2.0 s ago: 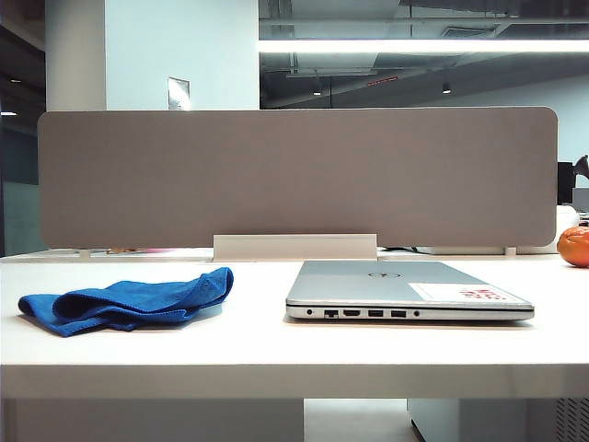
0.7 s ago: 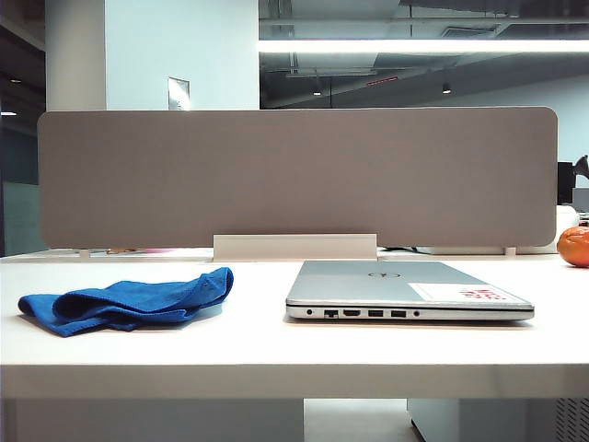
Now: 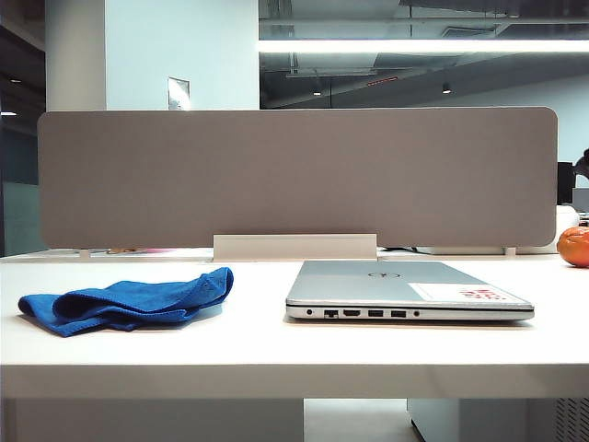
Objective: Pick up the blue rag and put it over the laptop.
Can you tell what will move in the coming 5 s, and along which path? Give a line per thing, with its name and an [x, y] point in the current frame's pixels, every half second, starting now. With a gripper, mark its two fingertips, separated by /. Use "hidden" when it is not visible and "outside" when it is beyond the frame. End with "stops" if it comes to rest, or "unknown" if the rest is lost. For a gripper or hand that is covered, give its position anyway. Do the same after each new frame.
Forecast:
blue rag: [129, 303] [129, 303] [129, 303] [129, 303] [129, 303] [129, 303] [129, 303] [129, 303] [129, 303] [133, 301] [147, 290]
robot's left gripper: outside outside outside outside [32, 188]/[56, 183] [37, 250]/[100, 237] [45, 287]/[108, 274] [49, 297]/[112, 287] [43, 306]/[93, 300] [58, 309]/[76, 307] [85, 304]/[88, 303]

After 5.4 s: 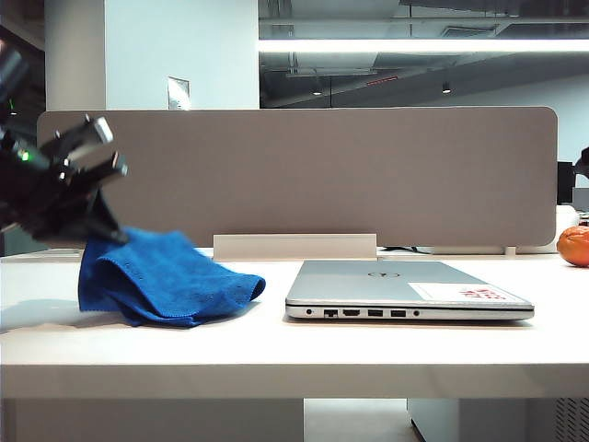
blue rag: [158, 281] [219, 239] [284, 181] [345, 140] [410, 155] [390, 224] [381, 253] [383, 257] [380, 260] stops
robot's left gripper: [123, 244]/[125, 244] [179, 157]/[181, 156] [284, 38]/[285, 36] [333, 45]/[335, 43] [406, 47]/[408, 45] [367, 158]/[369, 156] [358, 227]/[369, 223] [333, 228]/[385, 209] [305, 202]/[347, 194] [298, 154]/[299, 154] [226, 91]/[227, 91]

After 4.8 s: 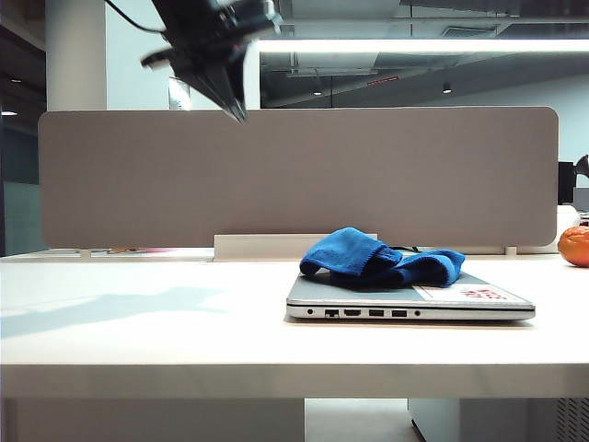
robot's left gripper: [241, 119]/[242, 119] [184, 53]/[185, 53] [104, 63]/[105, 63] [87, 31]/[89, 31] [85, 26]/[87, 25] [41, 24]/[43, 23] outside outside outside outside outside

